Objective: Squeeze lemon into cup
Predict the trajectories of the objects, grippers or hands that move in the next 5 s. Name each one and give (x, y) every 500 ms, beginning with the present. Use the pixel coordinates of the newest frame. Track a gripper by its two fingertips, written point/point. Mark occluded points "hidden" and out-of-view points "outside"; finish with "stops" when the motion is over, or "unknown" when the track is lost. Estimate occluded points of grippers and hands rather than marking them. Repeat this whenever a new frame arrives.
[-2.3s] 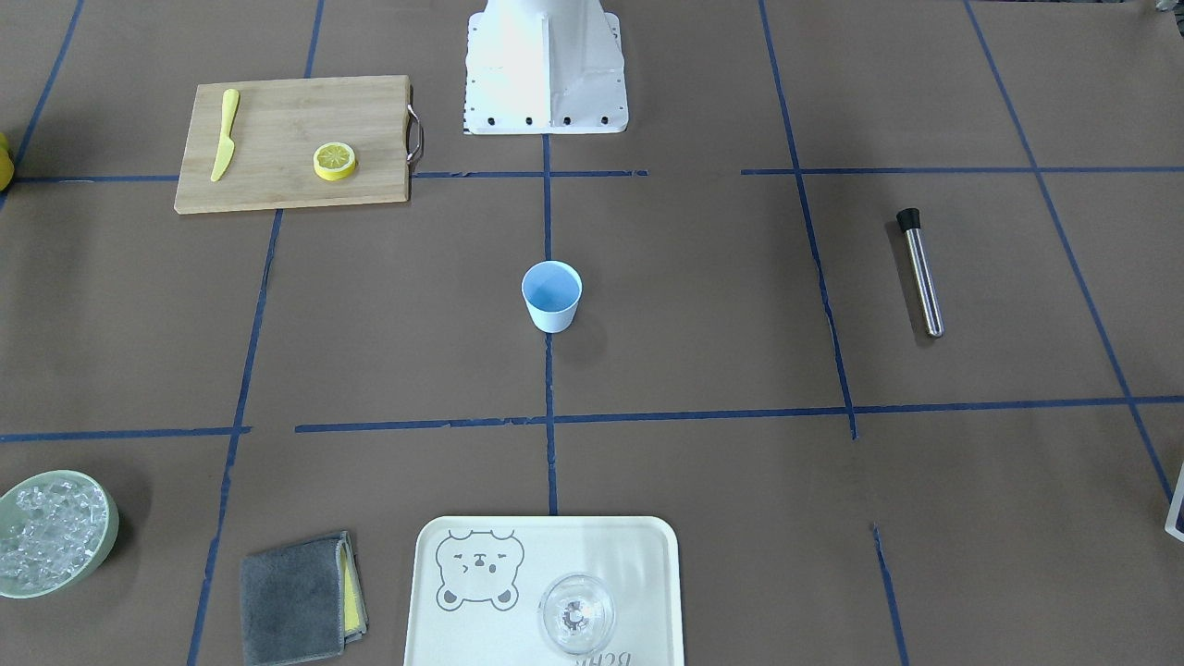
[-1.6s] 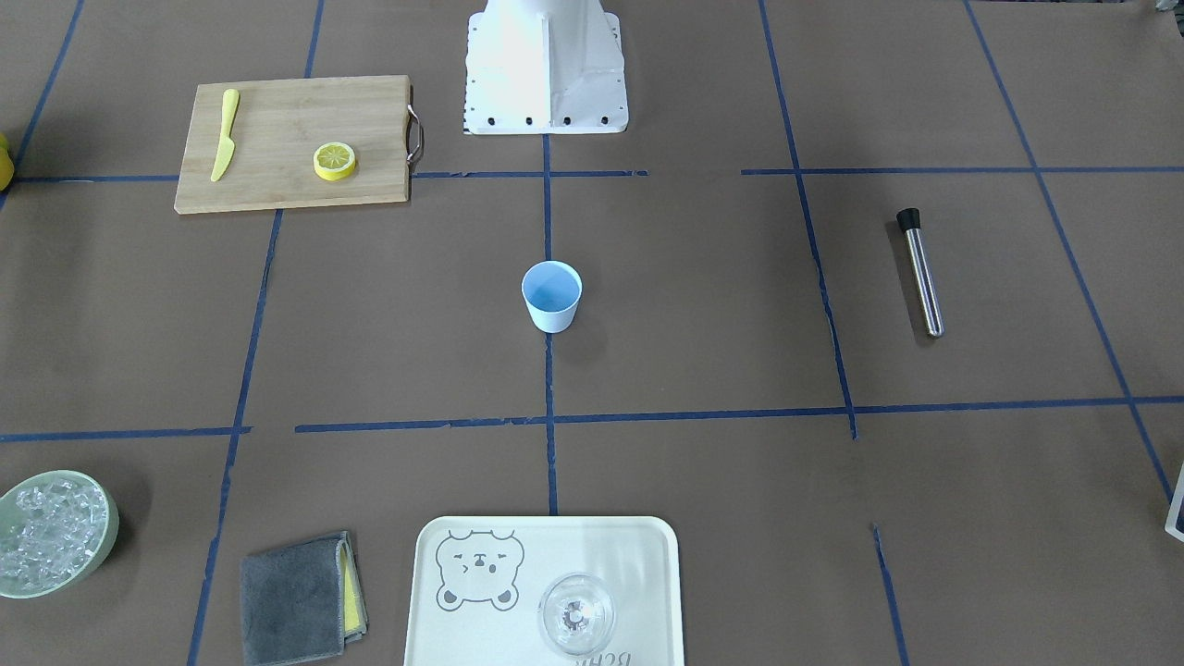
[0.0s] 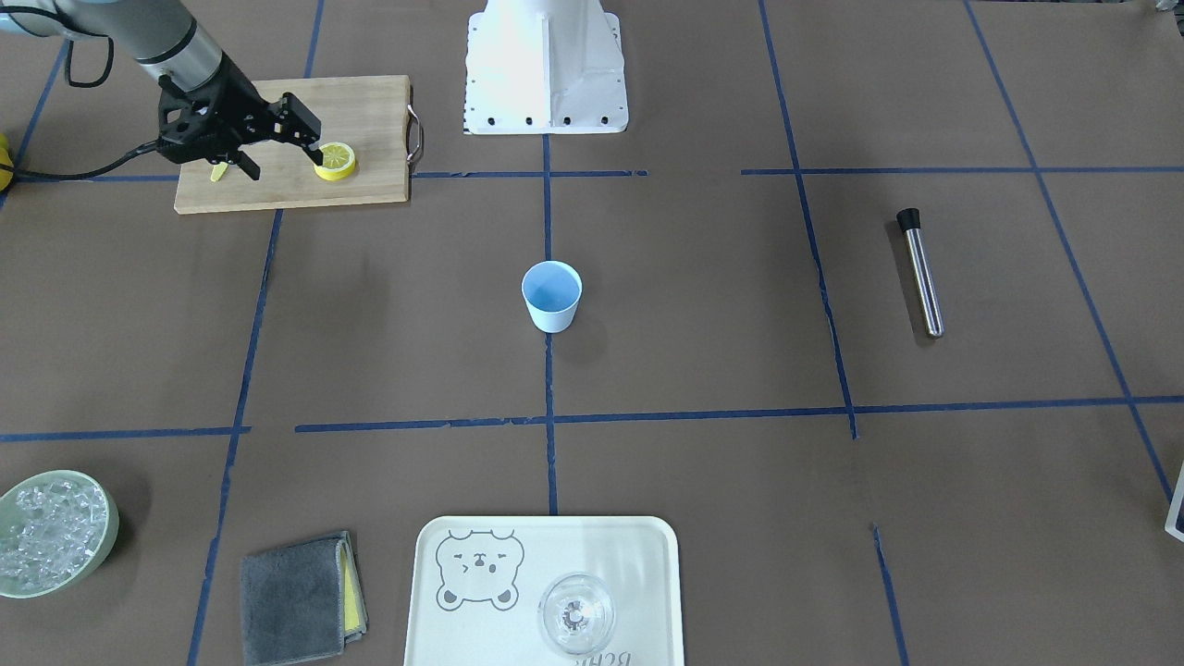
yellow lemon slice: (335, 157) (335, 157) (335, 157) (335, 157) (334, 157) (333, 156) (331, 156) (328, 150) (323, 144) (317, 137) (352, 155)
robot's right gripper: (318, 164)/(260, 177) (359, 151)/(303, 159) (357, 154)/(301, 158) (359, 159)/(303, 162) (366, 164)/(310, 168) (361, 168)/(310, 171) (358, 169)/(315, 171) (353, 168)/(324, 170) (339, 159)/(319, 160) (334, 156)/(321, 157) (349, 162)/(336, 163)

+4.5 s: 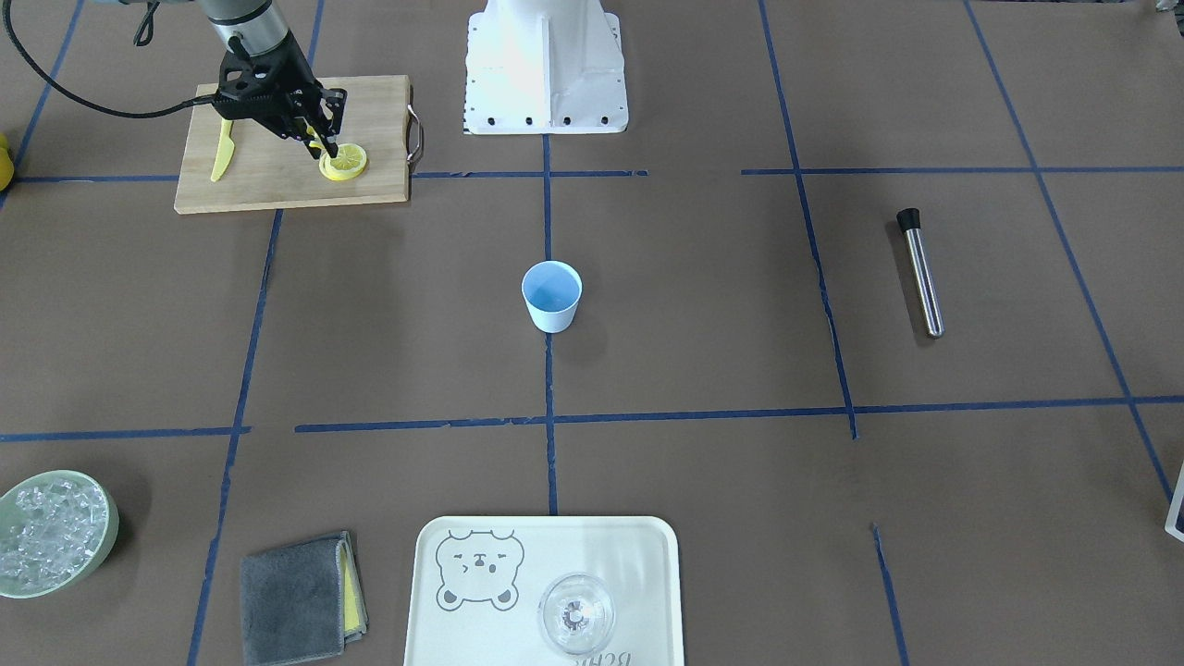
yellow lemon slice: (316, 137) (354, 156) (392, 174) (434, 201) (478, 230) (522, 259) (539, 271) (540, 274) (543, 283) (547, 293) (551, 303)
robot's left gripper: outside outside outside outside outside outside outside outside outside outside/(1151, 240) (1071, 287)/(1006, 272)
robot's right gripper: (335, 156)/(321, 157) (351, 162)/(338, 164) (408, 192)/(394, 192) (486, 238)/(471, 237) (540, 274)/(527, 272) (549, 285)/(530, 282) (551, 288)/(524, 284) (564, 294)/(525, 288) (572, 293)/(521, 287) (536, 278)/(472, 271) (388, 265)/(319, 264)

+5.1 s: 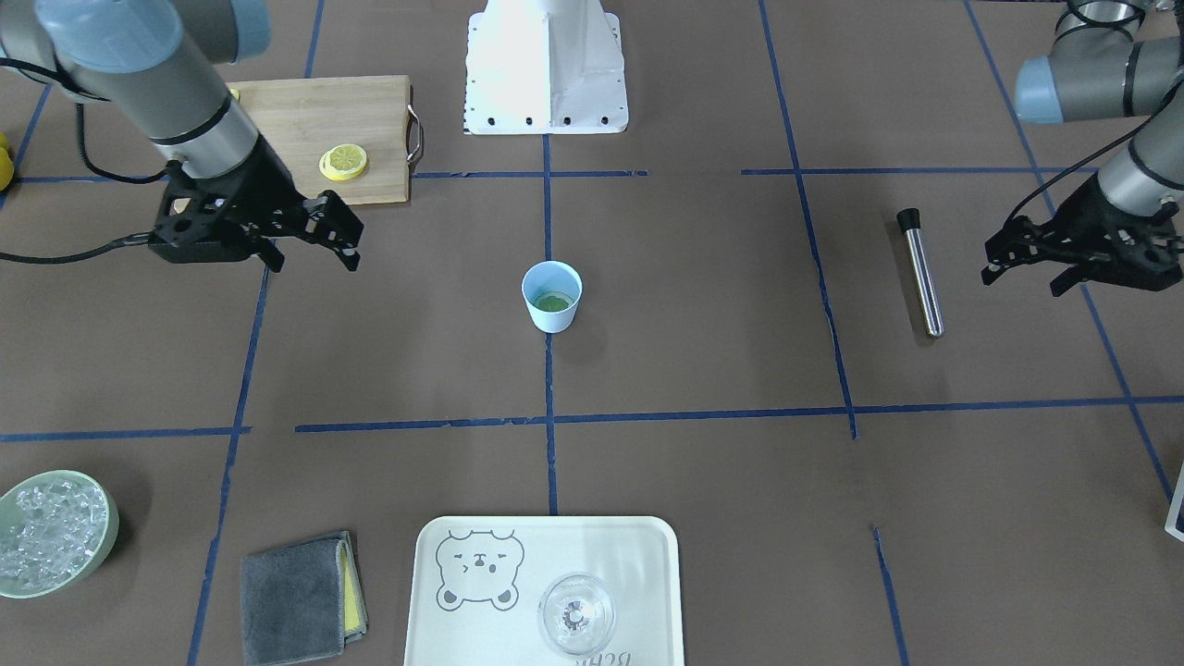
steel muddler with black tip: (919, 272) (919, 272) (919, 272) (919, 272) (919, 272) (919, 272) (915, 269) (901, 261) (888, 252) (856, 242) (763, 223)
robot's left gripper: (1050, 292)/(986, 281) (1006, 312)/(948, 309) (982, 318)/(929, 318) (961, 315)/(912, 313) (950, 316)/(917, 315) (949, 316)/(916, 315) (944, 317)/(913, 315) (933, 317)/(915, 316) (920, 311)/(902, 309) (869, 290)/(850, 283) (758, 266)/(739, 254)
robot's right gripper: (358, 266)/(289, 267) (290, 267)/(219, 270) stops

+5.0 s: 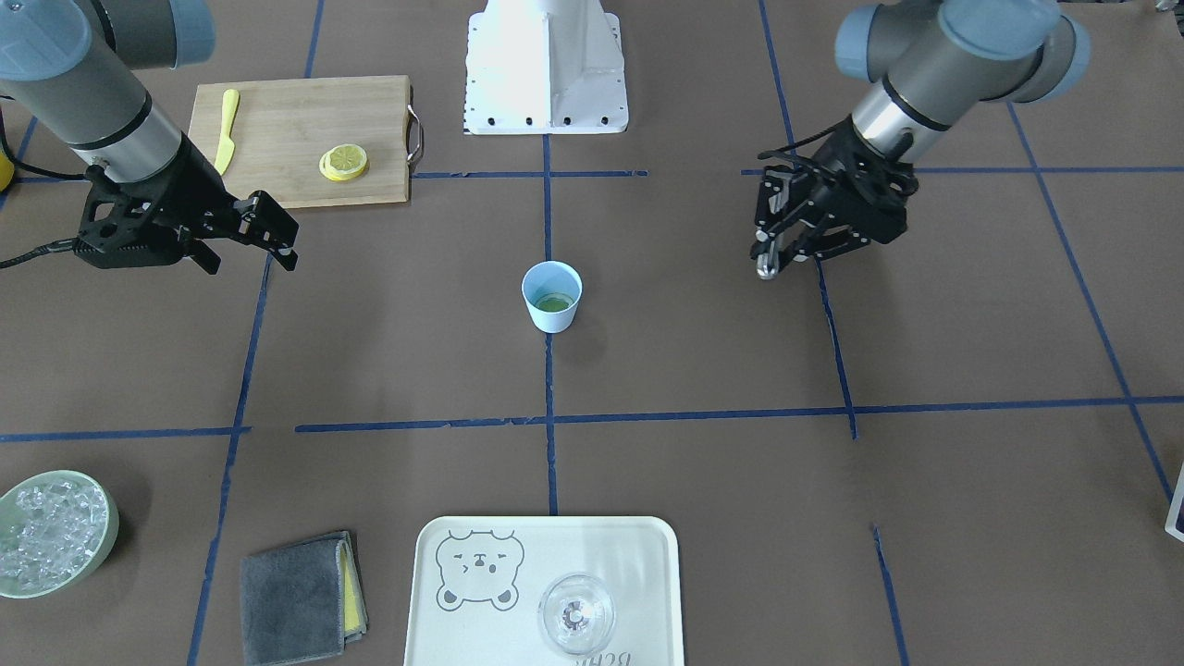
steel muddler with black tip: (770, 224) (691, 217) (641, 216) (595, 216) (579, 214) (577, 216) (568, 227) (564, 241) (562, 255) (560, 268) (556, 273)
robot's left gripper: (770, 268)/(751, 257) (679, 255)/(658, 239) (623, 244)/(600, 227) (592, 228)/(568, 213) (594, 208)/(570, 193) (607, 211)/(583, 200) (592, 219)/(568, 208) (578, 241)/(553, 232) (573, 252)/(549, 244) (568, 263)/(544, 256) (563, 271)/(540, 264)
robot's right gripper: (291, 265)/(220, 268) (263, 271)/(193, 271) (225, 265)/(154, 263) (205, 261)/(135, 258) (181, 258)/(111, 254) (160, 257)/(89, 254) stops

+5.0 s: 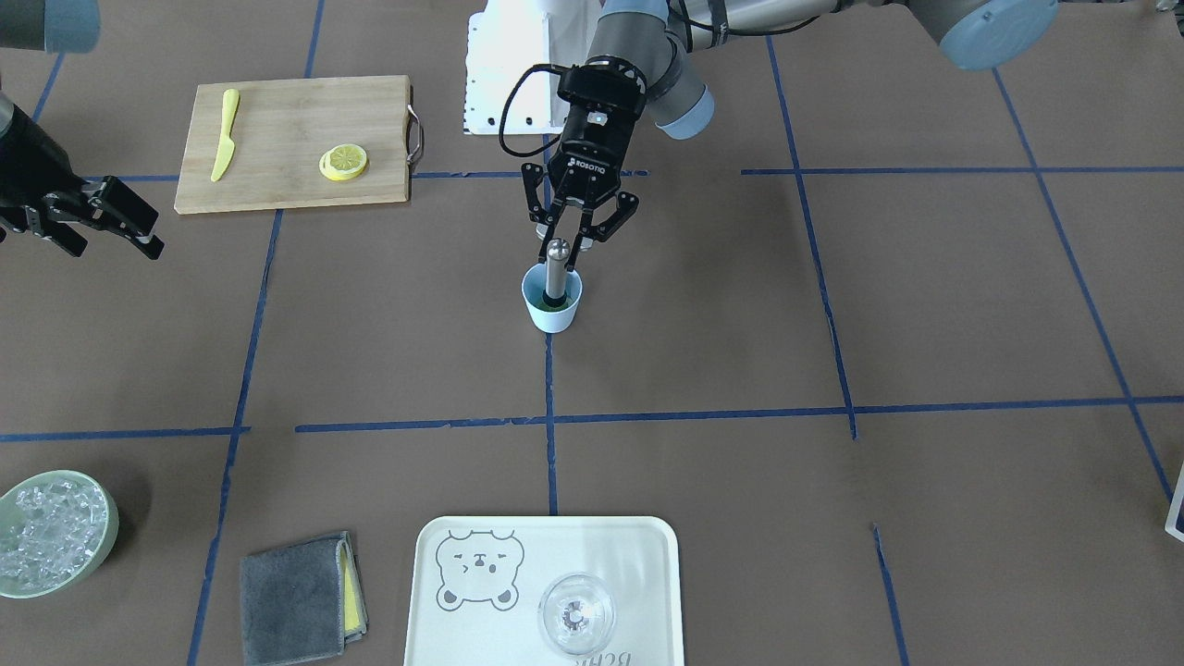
steel muddler with black tip: (557, 276) (547, 251) (538, 227) (528, 203) (573, 216) (626, 235) (704, 241) (799, 239) (894, 236) (939, 242) (935, 255)
robot's left gripper: (564, 271)/(541, 264) (560, 271)/(538, 264) (558, 267)/(535, 260) (538, 194)/(512, 184) (550, 161)/(523, 150) (606, 214)/(582, 201) (770, 300)/(748, 289) (919, 322)/(897, 317) (951, 282)/(931, 281) (954, 285)/(935, 285) (949, 302)/(930, 302)

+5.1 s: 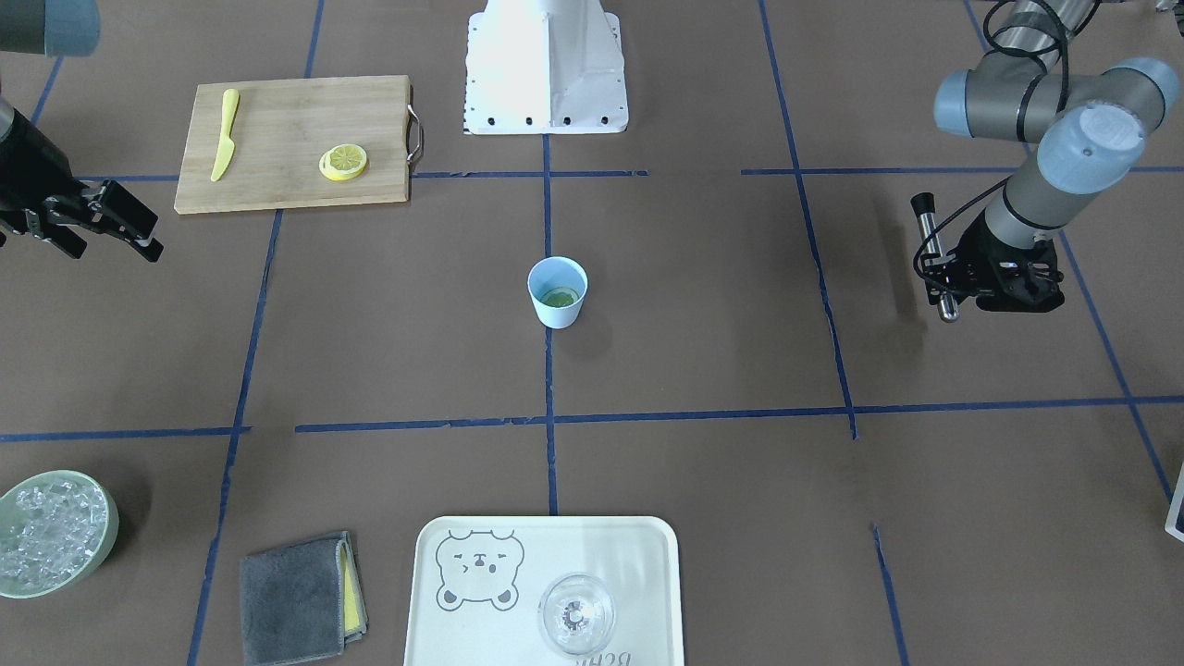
robot's left gripper: (949, 304)/(930, 304) (951, 307)/(932, 308) (951, 310)/(932, 311) (958, 314)/(921, 315) (1008, 303)/(941, 301) (1148, 257)/(1077, 242) outside outside outside outside outside
robot's right gripper: (156, 255)/(85, 252) (157, 255)/(86, 252) (157, 255)/(86, 252) (157, 254)/(86, 251) (149, 247)/(78, 245) (44, 242)/outside outside outside stops

